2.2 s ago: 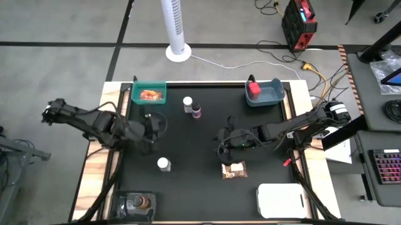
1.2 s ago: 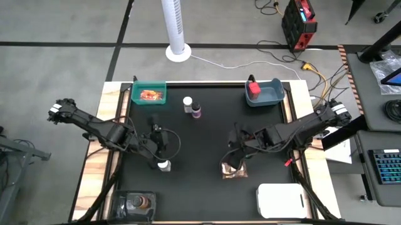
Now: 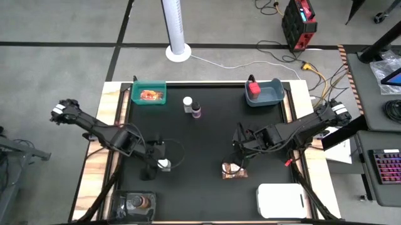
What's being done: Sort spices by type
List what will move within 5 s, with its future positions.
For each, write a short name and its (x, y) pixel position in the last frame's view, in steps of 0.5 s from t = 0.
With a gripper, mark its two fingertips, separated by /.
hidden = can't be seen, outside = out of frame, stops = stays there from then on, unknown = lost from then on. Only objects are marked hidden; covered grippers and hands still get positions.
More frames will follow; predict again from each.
white-capped spice bottle: (164, 164) (164, 164) hidden hidden hidden (193, 165) (199, 162) (205, 158) (210, 161) (215, 172) (215, 171)
left gripper: (167, 153)/(158, 175) (170, 156)/(161, 176) (169, 159)/(164, 174) (169, 160)/(166, 171) (179, 159)/(176, 171) (195, 159)/(192, 171) (200, 156)/(197, 168) (205, 153)/(202, 164) (205, 152)/(202, 166) (199, 156)/(194, 176) (209, 157)/(203, 180)
right gripper: (234, 164)/(232, 145) (234, 164)/(232, 145) (234, 164)/(232, 145) (234, 165)/(232, 146) (226, 166)/(225, 148) (213, 169)/(212, 152) (213, 167)/(213, 152) (214, 164)/(214, 152) (214, 167)/(215, 156) (216, 175)/(217, 165) (216, 175)/(217, 165)

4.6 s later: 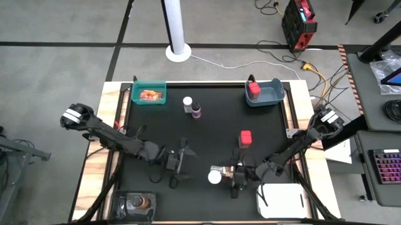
white-capped spice bottle: (216, 174) (214, 171) (214, 171) (212, 160) (211, 155) (212, 155) (213, 154) (224, 158) (256, 177) (274, 190) (273, 195)
left gripper: (198, 156)/(192, 178) (211, 157)/(206, 181) (216, 162)/(213, 174) (212, 154)/(211, 165) (211, 149)/(211, 161) (211, 148)/(211, 160) (211, 148)/(212, 160) (211, 146)/(213, 161) (213, 145)/(214, 164) (216, 145)/(212, 167) (217, 145)/(213, 167)
right gripper: (216, 177)/(217, 167) (216, 175)/(217, 164) (216, 176)/(217, 163) (220, 171)/(224, 151) (219, 167)/(224, 146) (214, 165)/(219, 146) (212, 162)/(216, 146) (221, 164)/(224, 153) (253, 183)/(256, 171) (272, 197)/(275, 184) (271, 201)/(273, 189)

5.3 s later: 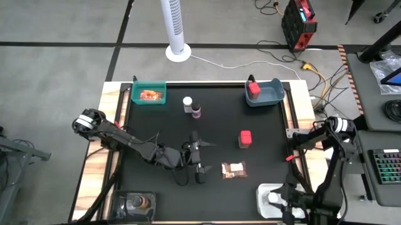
red-capped spice jar: (245, 139) (245, 139) (245, 139) (245, 139) (245, 139) (245, 139) (245, 139) (245, 139) (243, 139) (248, 119) (258, 88)
left gripper: (217, 145)/(213, 167) (218, 146)/(214, 166) (210, 146)/(210, 167) (197, 137)/(195, 159) (184, 128)/(185, 146) (179, 121)/(183, 137) (177, 117)/(182, 132) stops
right gripper: (269, 203)/(271, 191) (269, 205)/(271, 190) (261, 188)/(265, 176) (245, 159)/(245, 142) (241, 151)/(239, 136) (239, 152)/(239, 135) (238, 149)/(240, 134) (241, 147)/(242, 134) (241, 145)/(242, 133) (246, 126)/(247, 114) (257, 94)/(258, 83)

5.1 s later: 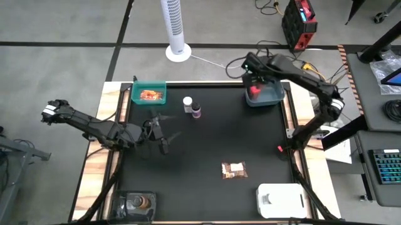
red-capped spice jar: (260, 82) (270, 86) (271, 88) (269, 90) (269, 91) (268, 91) (266, 91) stops
right gripper: (259, 88)/(261, 77) (269, 92)/(271, 80) (269, 94)/(271, 83) (268, 95)/(270, 85) (268, 96)/(269, 85) (267, 96)/(269, 85) (265, 96)/(267, 86) (262, 97)/(265, 85) stops

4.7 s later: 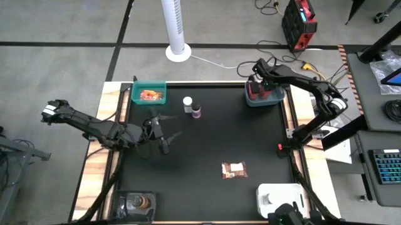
brown spice packet with white label: (234, 170) (234, 170) (234, 170) (234, 170) (234, 170) (234, 170) (234, 170) (235, 170) (235, 170) (235, 170) (209, 146)
left gripper: (177, 117)/(182, 132) (177, 117)/(182, 132) (177, 117)/(182, 132) (177, 121)/(184, 135) (188, 141)/(188, 161) (205, 157)/(204, 175) (221, 168)/(218, 185) (226, 170)/(224, 182) (229, 169)/(227, 178) (232, 169)/(231, 173) (205, 146)/(205, 150)
right gripper: (261, 97)/(265, 84) (261, 97)/(265, 84) (261, 98)/(265, 84) (247, 100)/(249, 86) (235, 138)/(236, 122) (240, 161)/(239, 141) (246, 173)/(242, 150) (247, 177)/(242, 153) (247, 178)/(242, 155) stops

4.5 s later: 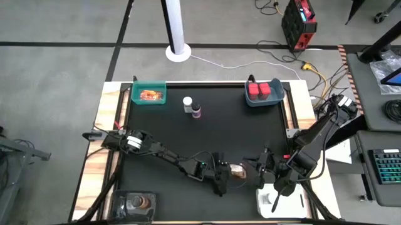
brown spice packet with white label: (235, 170) (209, 146) (182, 123) (150, 99) (155, 93) (152, 93) (152, 93) (151, 93) (150, 93) hidden (150, 93)
left gripper: (232, 169)/(231, 173) (205, 146)/(205, 150) (177, 124)/(179, 127) (148, 100)/(152, 103) (155, 93)/(158, 96) (152, 91)/(155, 94) (152, 91)/(155, 94) (148, 90)/(157, 95) (144, 88)/(159, 95) (149, 102)/(160, 117) (148, 120)/(155, 139)
right gripper: (247, 179)/(242, 157) (247, 179)/(242, 157) (247, 179)/(242, 157) (247, 179)/(242, 157) (241, 168)/(237, 143) (239, 157)/(236, 136) (239, 157)/(236, 136) (238, 157)/(236, 135) (236, 152)/(233, 132) (224, 135)/(222, 118) (207, 119)/(207, 103)

